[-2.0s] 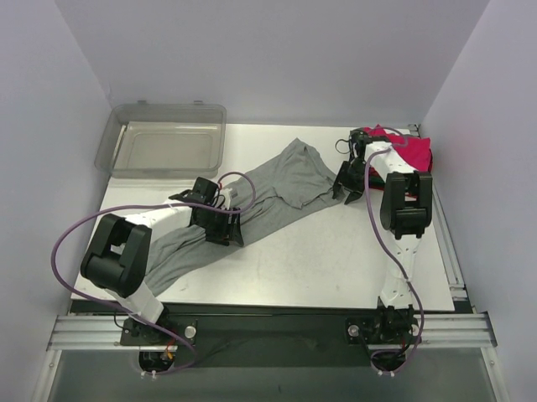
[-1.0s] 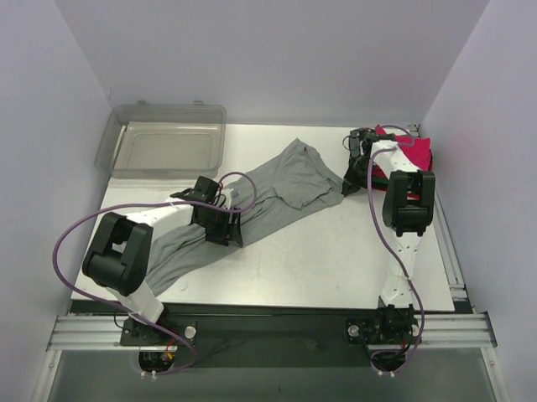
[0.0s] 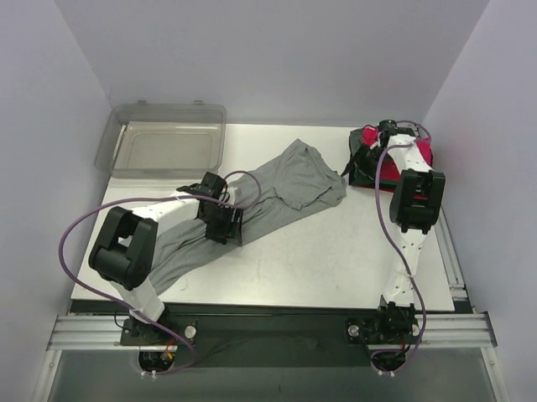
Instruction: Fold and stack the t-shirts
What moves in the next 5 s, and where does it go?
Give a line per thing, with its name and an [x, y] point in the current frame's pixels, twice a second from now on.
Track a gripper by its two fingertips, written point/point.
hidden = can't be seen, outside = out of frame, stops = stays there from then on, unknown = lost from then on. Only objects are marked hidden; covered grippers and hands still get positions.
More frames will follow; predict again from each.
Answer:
robot's right gripper: [343, 176]/[352, 185] [335, 197]/[342, 202] [335, 200]/[338, 202] [346, 189]/[348, 190] [349, 182]/[351, 183] [350, 182]/[354, 187] [322, 196]/[331, 200] [331, 200]/[340, 203] [337, 200]/[340, 201] [350, 187]/[353, 188] [351, 185]/[354, 187]

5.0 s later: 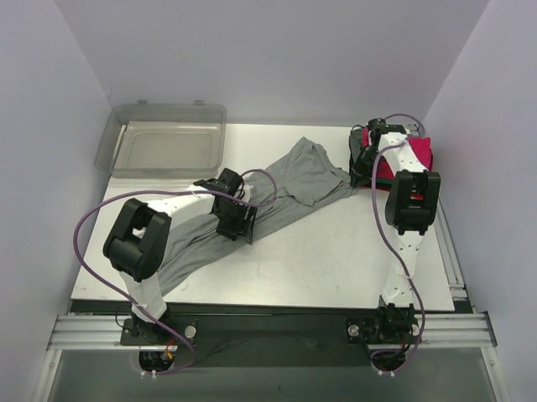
gray t-shirt: [247, 213] [247, 213] [247, 213] [246, 212] [244, 210] [243, 209] [243, 209] [243, 209] [245, 210] [259, 213] [266, 214]
robot's left gripper: [235, 240]/[251, 243] [235, 239]/[252, 242] [235, 228]/[252, 231] [208, 231]/[228, 235] [216, 233]/[235, 236] [229, 232]/[248, 231] [202, 227]/[225, 226] [192, 256]/[215, 252] [199, 263]/[222, 257] [219, 272]/[242, 266] [239, 260]/[262, 256]
robot's right gripper: [352, 186]/[355, 187] [355, 188]/[361, 191] [321, 190]/[328, 193] [319, 195]/[326, 197] [310, 174]/[317, 178] [308, 165]/[315, 171] [303, 165]/[312, 170] [270, 206]/[279, 210] [276, 207]/[284, 211] [300, 202]/[308, 207] [313, 193]/[322, 197]

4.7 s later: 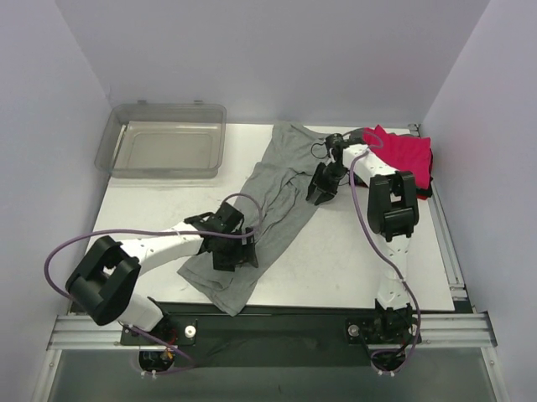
robot's left gripper: [234, 269]/[257, 265] [213, 250]/[237, 243] [173, 263]/[198, 254] [173, 262]/[197, 254] [174, 263]/[198, 255] [175, 262]/[199, 254] [184, 268]/[204, 264] [190, 295]/[209, 289] [197, 303]/[214, 295] [205, 301]/[215, 296] [214, 297]/[214, 297]
robot's right gripper: [308, 200]/[316, 204] [311, 198]/[321, 202] [263, 267]/[276, 267] [228, 308]/[244, 307] [227, 313]/[244, 313] [237, 313]/[240, 313] [261, 289]/[264, 290] [269, 291]/[272, 291] [273, 293]/[276, 293] [275, 295]/[278, 295] [277, 296]/[280, 296]

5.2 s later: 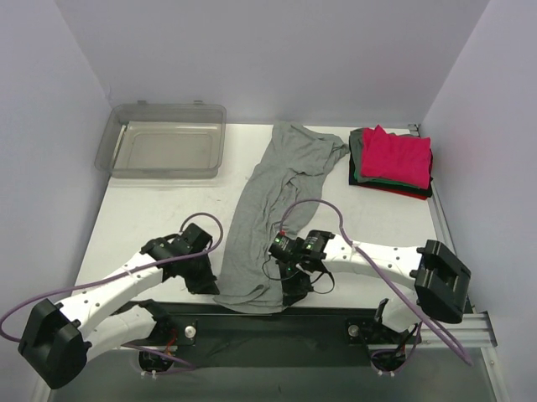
gray t-shirt: [276, 216] [281, 227] [286, 215] [289, 206] [291, 199] [291, 194] stops
robot's left gripper: [217, 292]/[217, 292] [215, 296]/[215, 296] [231, 283]/[231, 283] [251, 231]/[251, 231] [263, 192]/[263, 192] [265, 173]/[265, 173] [254, 169]/[268, 161] [234, 222]/[249, 218] [234, 238]/[250, 234] [238, 243]/[253, 239] [246, 243]/[246, 243]
robot's right gripper: [285, 304]/[288, 303] [291, 327]/[294, 327] [300, 311]/[303, 311] [306, 258]/[309, 259] [320, 218]/[323, 219] [325, 199]/[327, 200] [322, 180]/[338, 189] [307, 236]/[320, 240] [307, 249]/[317, 252] [307, 252]/[314, 255] [311, 254]/[314, 255]

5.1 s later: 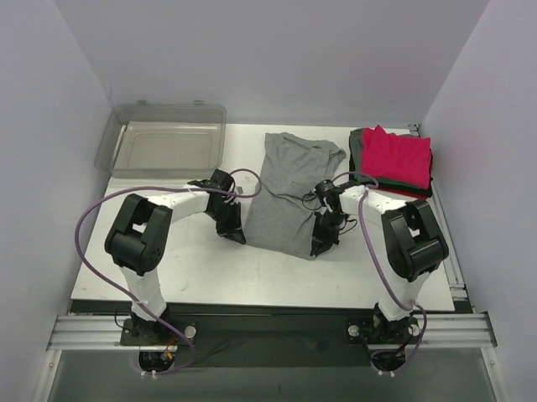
gray t-shirt: [292, 193] [294, 197] [293, 201] [293, 201] [293, 201] [293, 199] [296, 191] [296, 214] [295, 228] [300, 228] [298, 224]
robot's left gripper: [245, 242]/[245, 242] [239, 238]/[239, 238] [234, 249]/[247, 246] [233, 255]/[246, 251] [238, 254]/[246, 251] [247, 247]/[247, 247] [253, 210]/[253, 210] [238, 232]/[238, 232] [243, 236]/[243, 236] [260, 199]/[260, 199] [261, 193]/[261, 193]
robot's right gripper: [312, 254]/[315, 255] [320, 255]/[323, 256] [318, 261]/[333, 264] [307, 272]/[321, 275] [308, 268]/[318, 271] [310, 257]/[312, 258] [321, 235]/[324, 236] [335, 263]/[338, 263] [341, 260]/[345, 261] [347, 228]/[350, 230] [341, 208]/[344, 209]

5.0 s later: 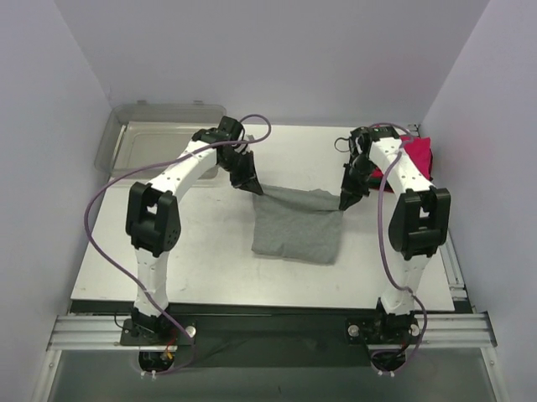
robot's left gripper: [261, 193]/[261, 193] [256, 188]/[263, 185] [250, 199]/[264, 195] [244, 247]/[257, 243] [253, 246]/[262, 243] [259, 246]/[263, 245] [258, 243]/[258, 243] [253, 243]/[258, 242] [245, 227]/[261, 225] [249, 224]/[261, 221] [257, 220]/[264, 218]
robot's right gripper: [341, 208]/[344, 209] [331, 196]/[344, 200] [327, 200]/[349, 209] [326, 247]/[343, 255] [328, 248]/[341, 254] [329, 248]/[337, 252] [335, 246]/[337, 247] [336, 243]/[341, 245] [332, 227]/[358, 238] [330, 208]/[350, 221] [323, 204]/[342, 217]

